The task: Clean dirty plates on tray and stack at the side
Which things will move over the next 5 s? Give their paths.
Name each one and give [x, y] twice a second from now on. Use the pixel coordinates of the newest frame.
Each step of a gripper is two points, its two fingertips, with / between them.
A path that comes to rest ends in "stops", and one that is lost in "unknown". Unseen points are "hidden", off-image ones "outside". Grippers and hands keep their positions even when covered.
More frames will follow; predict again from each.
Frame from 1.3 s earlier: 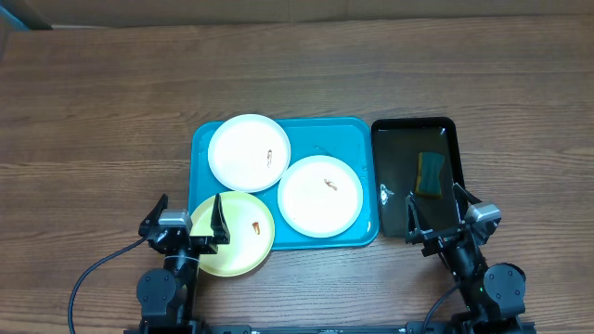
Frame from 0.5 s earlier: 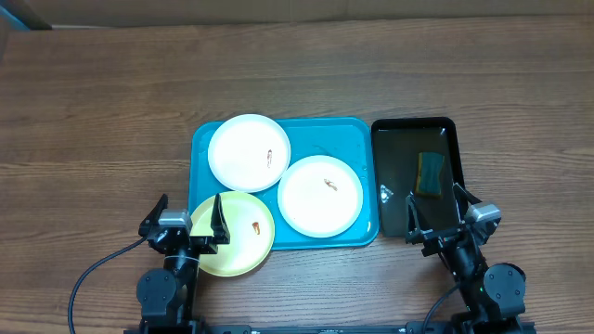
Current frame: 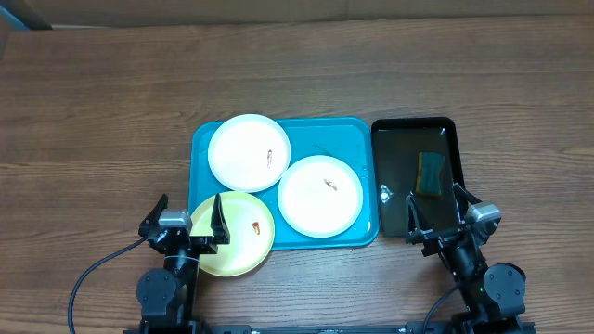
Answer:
robot's left gripper: [166, 197]/[216, 196] [166, 197]/[216, 196] [166, 197]/[216, 196] [166, 197]/[216, 196] [185, 197]/[232, 202] [182, 185]/[235, 189] [249, 176]/[292, 178] [282, 186]/[283, 187] [273, 193]/[282, 193] stops

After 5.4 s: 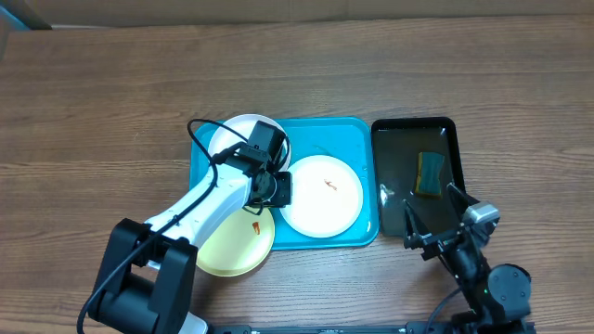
green and yellow sponge: [430, 174] [430, 174] [430, 174] [430, 174] [430, 174] [431, 181] [431, 188] [433, 189] [434, 188] [435, 193] [437, 197]
robot's right gripper: [405, 201]/[449, 186] [441, 172]/[497, 167] [405, 167]/[444, 167] [414, 175]/[449, 180] [414, 182]/[447, 186] [422, 191]/[434, 192] [415, 196]/[448, 200] [405, 176]/[442, 181] [404, 172]/[441, 178] [420, 180]/[437, 182] [416, 188]/[453, 191]

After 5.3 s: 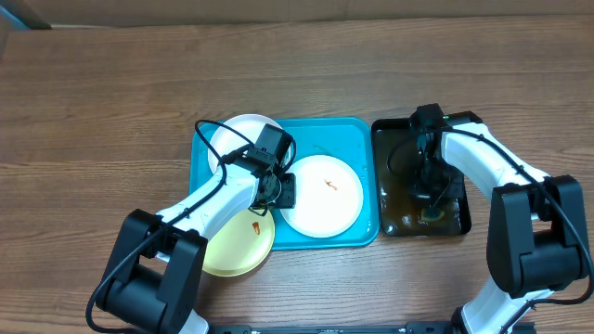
green and yellow sponge: [432, 201] [429, 207] [426, 202] [424, 193] [411, 178] [362, 172] [347, 180] [338, 186] [329, 191] [328, 175] [376, 163]
robot's right gripper: [428, 205]/[432, 206] [415, 204]/[439, 207] [423, 210]/[423, 210] [425, 187]/[425, 187] [409, 169]/[409, 169] [353, 163]/[353, 163] [345, 177]/[345, 177] [338, 182]/[341, 181] [328, 195]/[330, 193] [323, 199]/[323, 199] [388, 159]/[389, 159]

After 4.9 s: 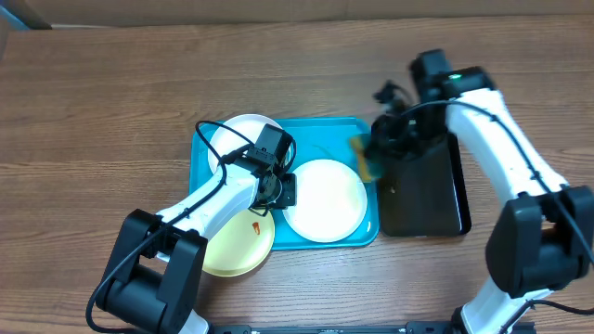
white plate: [325, 200] [325, 200] [325, 200] [327, 188] [332, 164] [342, 136] [381, 150] [418, 150] [414, 138] [376, 131] [285, 132]
green and yellow sponge: [366, 157] [419, 187] [418, 189] [418, 189] [418, 189] [418, 189] [418, 189] hidden hidden hidden hidden
robot's left gripper: [279, 199]/[283, 199] [277, 199]/[285, 198] [275, 201]/[285, 201] [281, 203]/[281, 203] [287, 172]/[287, 172] [298, 135]/[298, 135] [339, 139]/[339, 139] [383, 144]/[383, 144] [391, 135]/[392, 135] [388, 124]/[388, 124] [352, 139]/[352, 139]
robot's right gripper: [368, 156]/[368, 156] [416, 185]/[417, 185] [428, 151]/[450, 158] [466, 122]/[508, 144] stops

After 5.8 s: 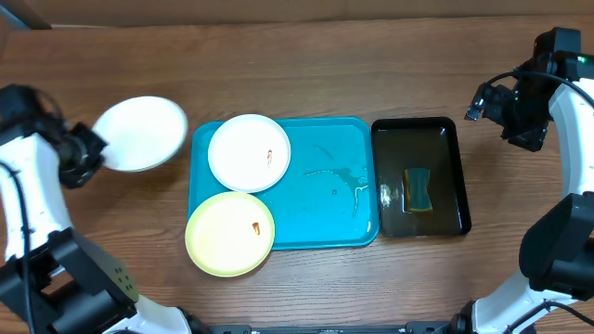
white plate: [140, 134] [129, 147] [145, 152] [148, 157] stops
pinkish white plate: [249, 153] [249, 153] [249, 153] [249, 153] [249, 153] [249, 153] [259, 154] [282, 157] [294, 156] stops
robot's left gripper: [101, 160]/[101, 160] [95, 174]/[95, 174] [109, 181]/[123, 166] [153, 172]/[169, 156] [205, 165]/[224, 160] [204, 162]/[221, 159] [208, 169]/[221, 167] [248, 170]/[252, 169] [256, 173]/[274, 172] [235, 159]/[251, 157] [247, 159]/[263, 158]

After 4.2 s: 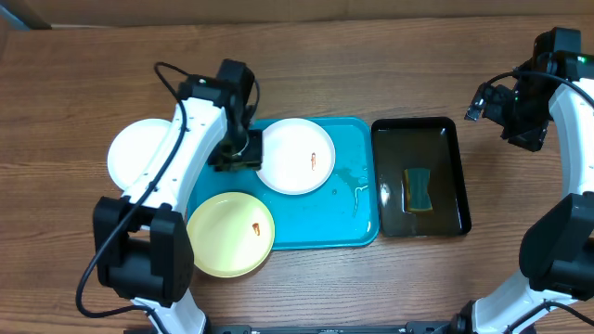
robot's left gripper: [235, 172]/[254, 170] [245, 155]/[261, 154] [248, 157]/[264, 156] [248, 155]/[260, 154] [249, 159]/[259, 159] stops
robot's right gripper: [466, 118]/[508, 140] [466, 118]/[508, 140] [466, 118]/[508, 140] [467, 108]/[508, 130] [440, 147]/[470, 158] [411, 192]/[426, 194] [402, 196]/[436, 201] [418, 208]/[425, 209] [407, 191]/[436, 196] [407, 186]/[435, 190] [423, 196]/[423, 196]

